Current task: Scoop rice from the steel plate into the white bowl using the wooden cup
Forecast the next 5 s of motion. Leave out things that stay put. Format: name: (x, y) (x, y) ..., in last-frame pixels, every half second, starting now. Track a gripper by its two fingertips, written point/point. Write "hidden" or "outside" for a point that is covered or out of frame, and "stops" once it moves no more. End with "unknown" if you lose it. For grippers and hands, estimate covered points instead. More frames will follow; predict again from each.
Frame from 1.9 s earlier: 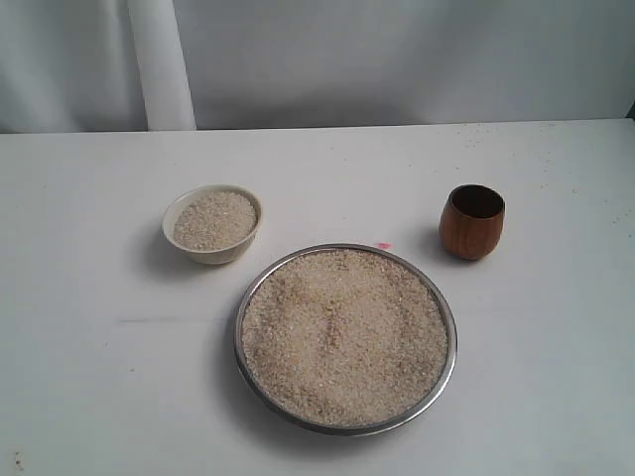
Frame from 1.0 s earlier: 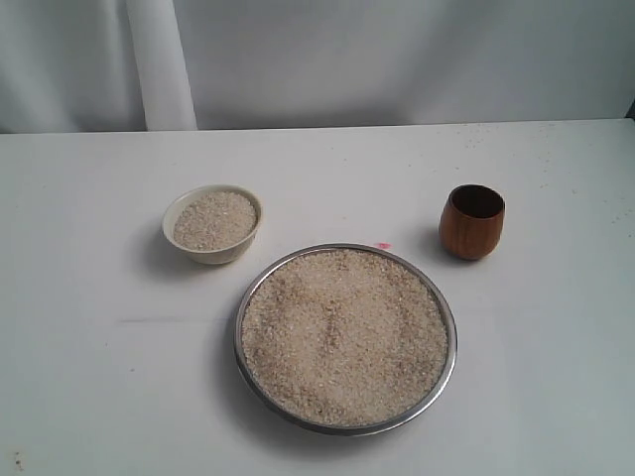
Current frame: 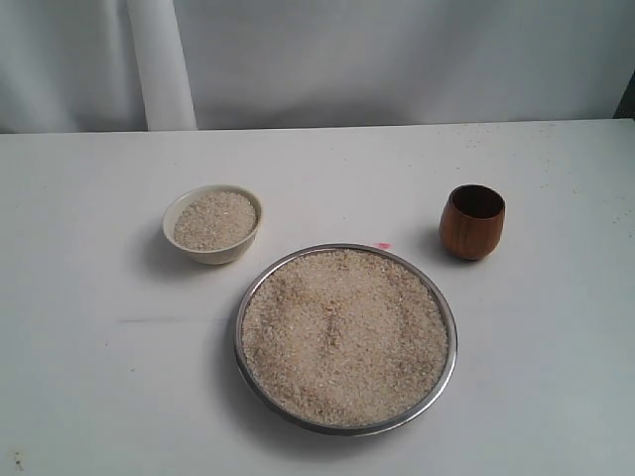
wooden cup: (472, 222) (472, 222) (472, 222) (472, 222) (472, 222) (472, 222) (472, 222) (474, 224) (472, 223) (463, 221) (458, 220)
robot's right gripper: outside outside (633, 18)/(633, 18) (518, 81)/(518, 81) (479, 108)/(529, 91) (438, 179)/(521, 146) (426, 220)/(500, 188) (429, 227)/(503, 198) (427, 226)/(502, 196) (419, 233)/(489, 203) (408, 229)/(476, 200)

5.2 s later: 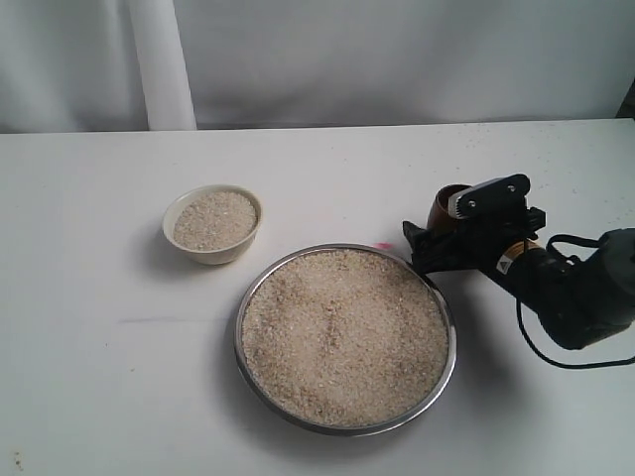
wooden cup: (457, 219) (455, 217) (453, 214) (453, 213) (453, 213) (441, 164) (409, 120) (345, 200) hidden hidden hidden
robot's right gripper: (406, 229)/(472, 201) (408, 229)/(474, 203) (405, 221)/(470, 196) (405, 224)/(471, 200) (412, 222)/(464, 203) (408, 217)/(455, 196) (374, 120)/(425, 70) (385, 256)/(388, 184) (421, 309)/(402, 243) (392, 337)/(374, 272) (363, 345)/(351, 279)

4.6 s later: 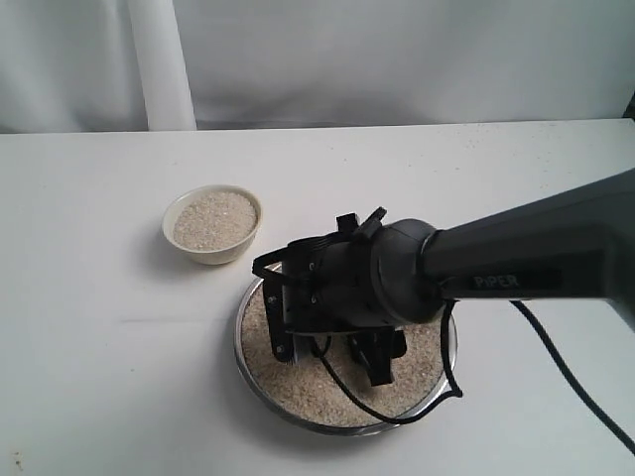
wooden cup: hidden hidden hidden (339, 304) (337, 297) (316, 238) (232, 178) (224, 186) (232, 181) (237, 171) (232, 159)
robot's right gripper: (384, 338)/(368, 273) (360, 346)/(348, 280) (356, 350)/(353, 284) (334, 354)/(351, 292) (333, 340)/(360, 282) (310, 270)/(345, 212) (224, 205)/(253, 145) (230, 211)/(245, 153) (244, 199)/(243, 139) (262, 197)/(248, 139) (248, 186)/(224, 129)

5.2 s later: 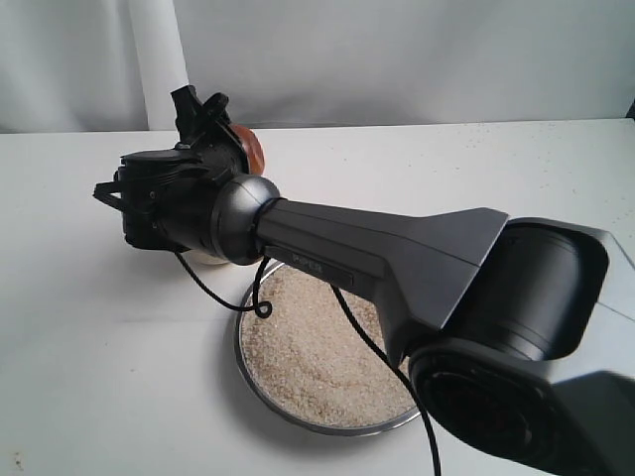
wooden cup: (230, 155) (233, 145) (237, 135) (241, 127) (244, 119) (309, 167) (389, 230) (418, 285) (402, 301) (392, 308) (359, 303)
robot's right gripper: (250, 179)/(223, 123) (257, 167)/(224, 113) (261, 153)/(225, 100) (267, 145)/(228, 92) (269, 143)/(235, 87) (261, 160)/(255, 88) (392, 239)/(374, 173) (451, 309)/(421, 247) (428, 323)/(400, 264) (412, 334)/(387, 275) (375, 343)/(357, 281)

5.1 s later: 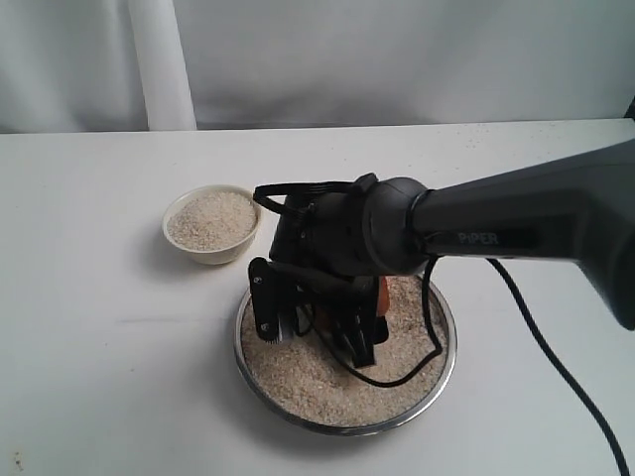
wooden cup: (352, 301) (353, 297) (342, 290) (342, 289) (338, 294) (306, 257) (268, 208) (239, 169) (246, 164) (245, 154) (246, 141)
robot's right gripper: (367, 344)/(351, 282) (367, 344)/(358, 282) (347, 342)/(347, 280) (341, 326)/(363, 271) (329, 322)/(356, 267) (308, 251)/(342, 196) (249, 162)/(282, 107) (236, 198)/(251, 142) (261, 192)/(251, 133) (265, 179)/(243, 121) (268, 165)/(241, 108)

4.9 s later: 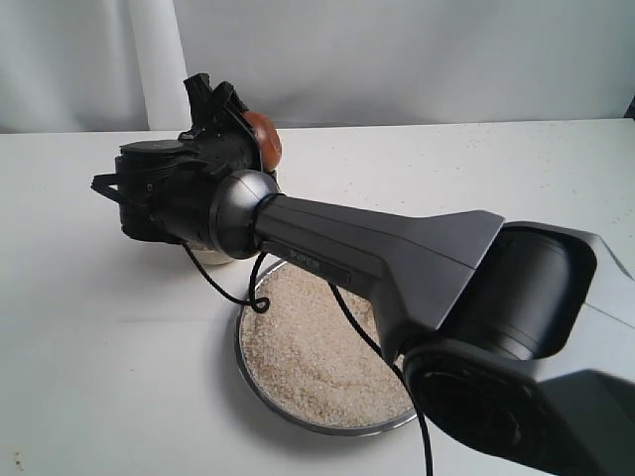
wooden cup: (247, 145) (243, 127) (233, 126) (256, 156) (305, 199) (354, 242) (401, 296) (401, 332) (381, 343) (374, 334) (370, 321)
robot's right gripper: (269, 168)/(243, 111) (268, 149)/(236, 93) (263, 146)/(227, 92) (241, 157)/(205, 103) (231, 170)/(221, 97) (353, 233)/(326, 164) (436, 323)/(397, 257) (427, 353)/(389, 293) (401, 380)/(372, 314) (400, 390)/(378, 322) (385, 377)/(378, 311)

